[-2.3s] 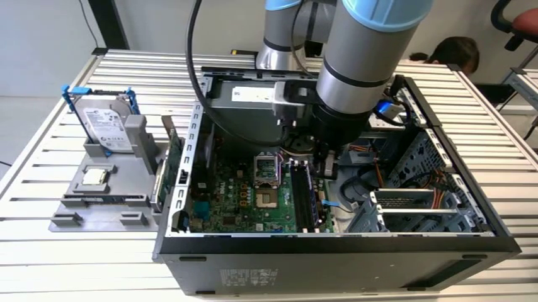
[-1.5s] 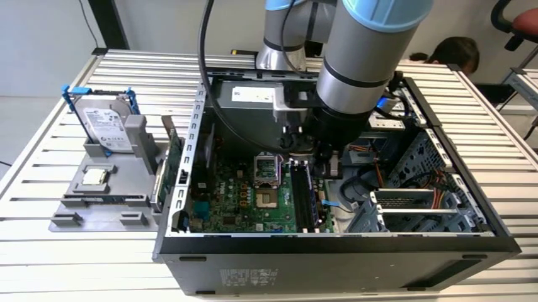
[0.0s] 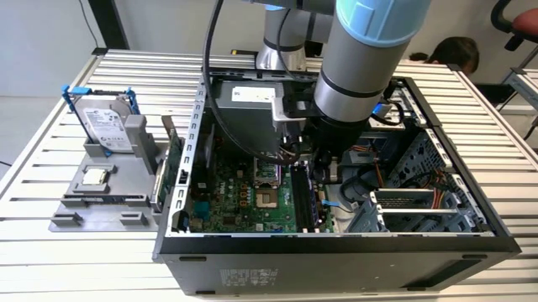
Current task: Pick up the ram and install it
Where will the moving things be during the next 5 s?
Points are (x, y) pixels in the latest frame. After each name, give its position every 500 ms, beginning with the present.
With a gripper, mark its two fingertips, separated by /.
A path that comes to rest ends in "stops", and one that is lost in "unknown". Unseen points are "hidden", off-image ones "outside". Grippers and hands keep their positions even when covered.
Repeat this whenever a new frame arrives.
gripper: (314, 176)/(314, 176) (313, 179)/(313, 179) (312, 182)/(312, 182) (311, 184)/(311, 184) (310, 186)/(310, 186) (312, 181)/(312, 181) (315, 173)/(315, 173) (317, 166)/(317, 166) (320, 157)/(320, 157) (323, 148)/(323, 148) (327, 138)/(327, 138)

